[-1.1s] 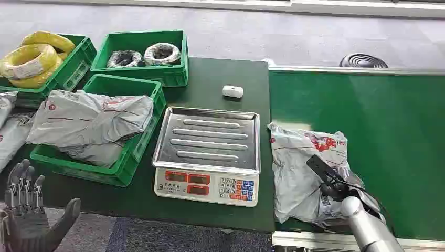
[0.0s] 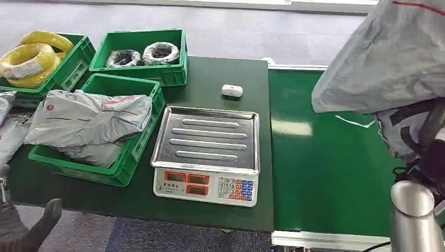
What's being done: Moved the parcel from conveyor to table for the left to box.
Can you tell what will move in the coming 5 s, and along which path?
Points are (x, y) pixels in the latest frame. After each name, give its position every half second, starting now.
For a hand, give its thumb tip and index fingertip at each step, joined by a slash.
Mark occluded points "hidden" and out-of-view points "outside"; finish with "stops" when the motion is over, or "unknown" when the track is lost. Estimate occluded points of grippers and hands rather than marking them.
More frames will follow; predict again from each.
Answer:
grey plastic parcel with red print: (396, 66) (263, 78) (210, 136) (203, 148) (206, 148) (206, 148) (215, 150) (224, 151) (208, 130) (169, 99) (65, 53)
left robot hand: (56, 200)/(6, 166) (75, 177)/(33, 137) (91, 165)/(53, 125) (123, 166)/(86, 113) (165, 160)/(145, 111) (171, 160)/(153, 111) (196, 155)/(184, 125) (221, 150)/(215, 139) (195, 122)/(187, 109) (146, 88)/(133, 74) (39, 50)/(16, 40)
right robot hand: (412, 129)/(431, 108) (296, 85)/(310, 76) (233, 123)/(247, 112) (222, 136)/(241, 110) (233, 120)/(257, 64) (238, 120)/(265, 59) (273, 128)/(316, 70) (308, 136)/(367, 81) (309, 145)/(367, 93) (311, 153)/(369, 105) (317, 157)/(374, 112)

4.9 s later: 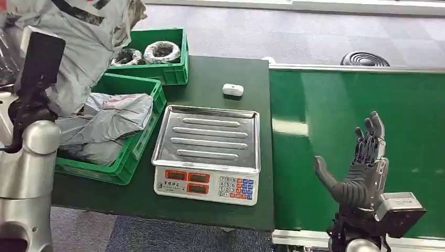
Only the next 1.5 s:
grey plastic parcel with red print: (64, 43) (70, 95) (74, 101) (74, 101)
left robot hand: (33, 43)/(10, 33) (61, 79)/(43, 65) (67, 92)/(25, 61) (61, 106)/(2, 113)
right robot hand: (317, 157)/(375, 113) (314, 154)/(370, 108) (315, 161)/(368, 116) (314, 181)/(363, 137)

